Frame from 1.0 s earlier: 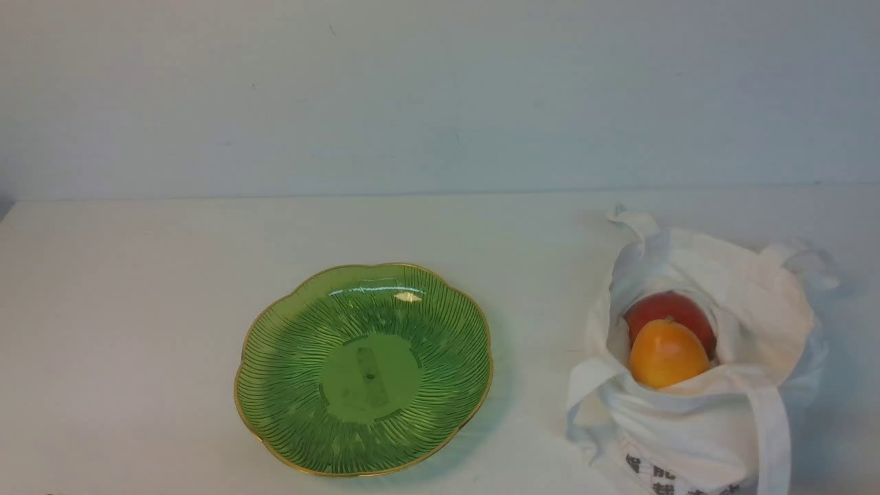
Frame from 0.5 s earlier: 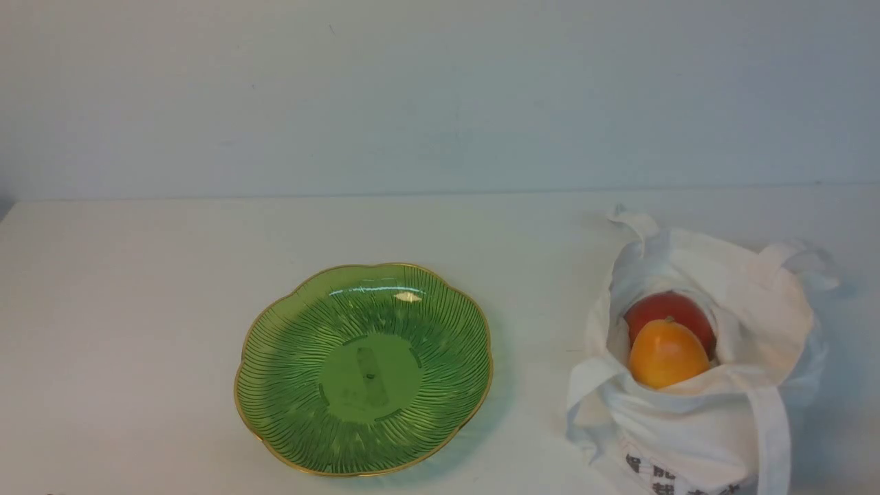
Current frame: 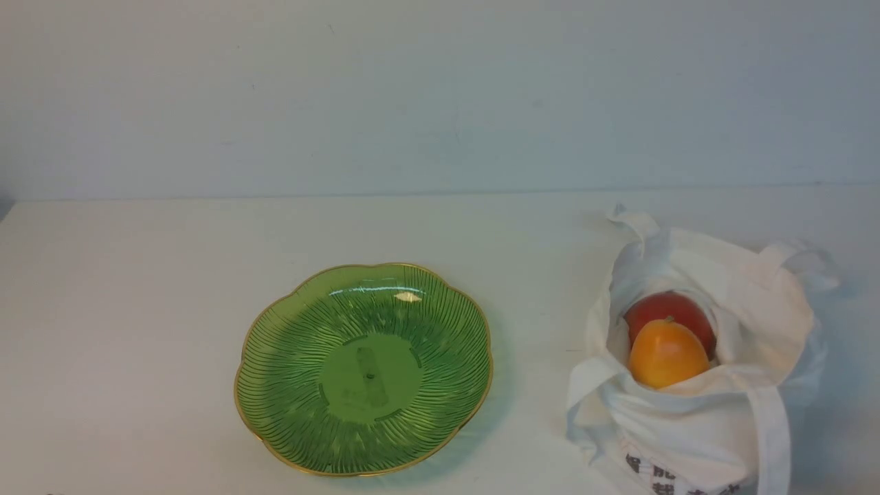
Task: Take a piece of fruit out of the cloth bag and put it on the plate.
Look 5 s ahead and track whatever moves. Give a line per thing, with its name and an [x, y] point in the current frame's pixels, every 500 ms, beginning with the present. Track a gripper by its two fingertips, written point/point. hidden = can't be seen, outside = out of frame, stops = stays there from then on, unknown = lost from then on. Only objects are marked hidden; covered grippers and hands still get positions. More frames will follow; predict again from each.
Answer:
yellow-orange mango: [670, 360] [670, 360] [670, 360] [670, 360] [670, 360] [670, 361] [671, 362] [592, 324] [514, 287] [448, 283] [390, 300]
robot's right gripper: outside outside outside outside [876, 344]/[878, 344] [664, 310]/[699, 301] [632, 360]/[695, 342] [644, 340]/[699, 324] [638, 186]/[703, 174] [366, 314]/[418, 313] [354, 331]/[417, 319]

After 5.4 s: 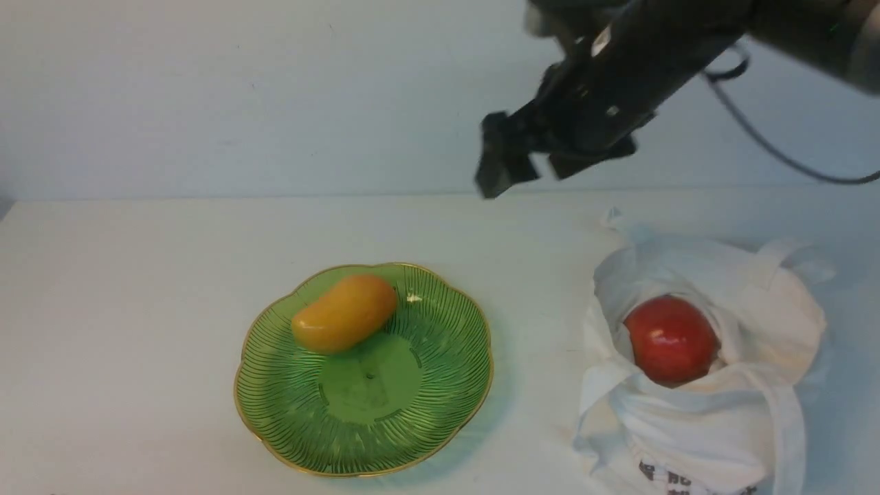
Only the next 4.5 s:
robot's right gripper: [477, 190]/[543, 171] [736, 171]/[748, 167] outside outside outside outside stops

